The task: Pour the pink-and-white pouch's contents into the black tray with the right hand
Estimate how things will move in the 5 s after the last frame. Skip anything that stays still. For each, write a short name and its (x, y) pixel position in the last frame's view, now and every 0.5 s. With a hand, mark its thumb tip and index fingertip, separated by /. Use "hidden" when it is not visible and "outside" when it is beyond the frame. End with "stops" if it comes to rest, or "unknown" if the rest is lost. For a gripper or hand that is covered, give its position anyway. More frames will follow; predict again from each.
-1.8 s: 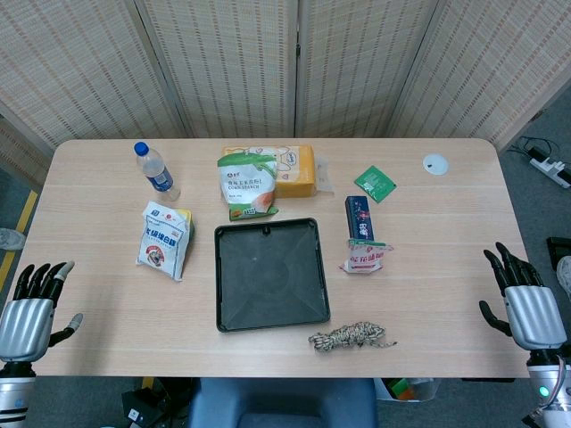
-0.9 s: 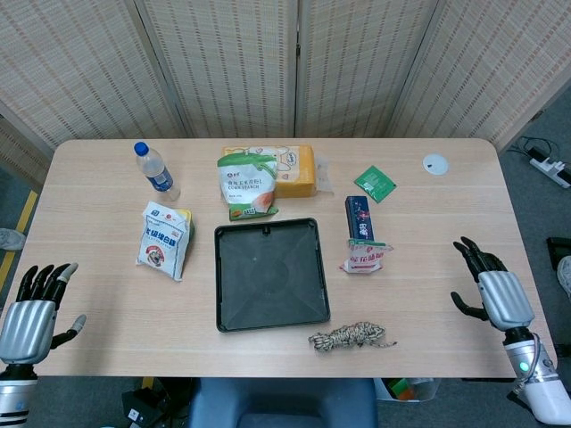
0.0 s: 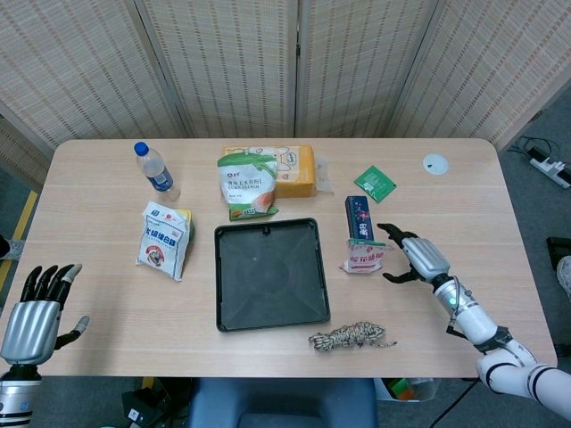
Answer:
pink-and-white pouch: (365, 256) (361, 255) (364, 257) (357, 255) (347, 258) (341, 267) (341, 270) (338, 274) (334, 279) stops
right robot hand: (384, 275)/(377, 225) (365, 273)/(359, 236) (366, 259)/(363, 236) (358, 254)/(358, 235) (349, 258)/(346, 237) (339, 271)/(334, 242) (349, 277)/(343, 240) (343, 286)/(335, 247) (331, 295)/(320, 255) (346, 287)/(336, 246) (372, 292)/(361, 244)

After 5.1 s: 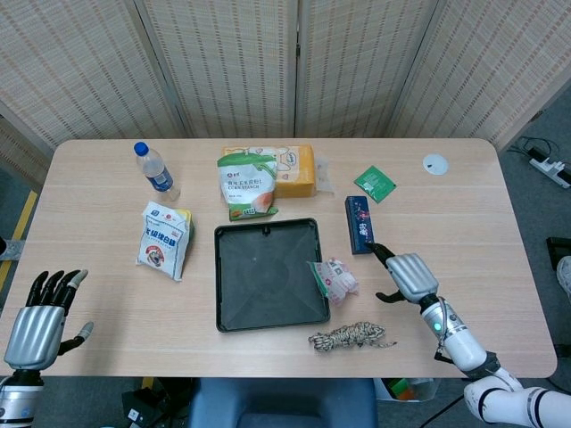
pink-and-white pouch: (334, 280) (334, 280) (335, 280) (334, 280) (338, 279) (339, 268) (320, 252) (303, 242) (298, 244) (297, 247) (302, 243)
right robot hand: (377, 294)/(366, 244) (362, 298)/(349, 250) (345, 298)/(330, 257) (346, 297)/(329, 259) (349, 294)/(335, 259) (351, 281)/(337, 246) (338, 261)/(323, 223) (323, 250)/(307, 210) (316, 251)/(299, 213) (314, 255)/(296, 218) (316, 257)/(299, 218)

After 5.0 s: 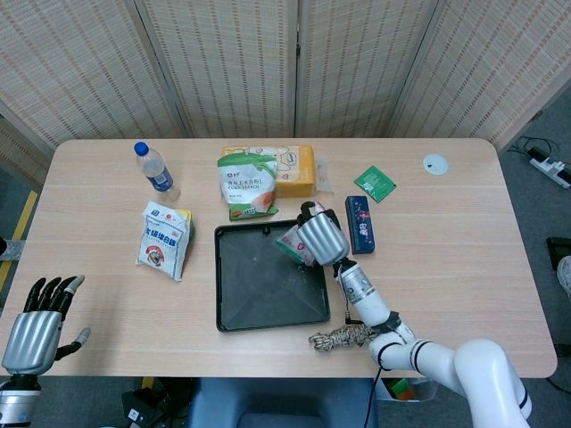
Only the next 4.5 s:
pink-and-white pouch: (302, 243) (308, 247) (320, 247) (335, 245) (345, 257) (344, 259) (334, 261) (337, 259) (334, 269) (335, 269)
left robot hand: (88, 329)/(83, 276) (91, 328)/(87, 275) (95, 327)/(90, 274) (96, 327)/(94, 274) (95, 328)/(93, 275) (98, 328)/(95, 275) (99, 327)/(96, 273) (100, 326)/(97, 273) (102, 323)/(99, 269) (103, 317)/(98, 263)
right robot hand: (316, 257)/(299, 218) (324, 258)/(316, 226) (334, 260)/(334, 235) (334, 259)/(344, 236) (341, 269)/(352, 249) (344, 272)/(351, 250) (340, 278)/(337, 251) (344, 275)/(337, 241) (357, 268)/(358, 226) (398, 269)/(397, 224)

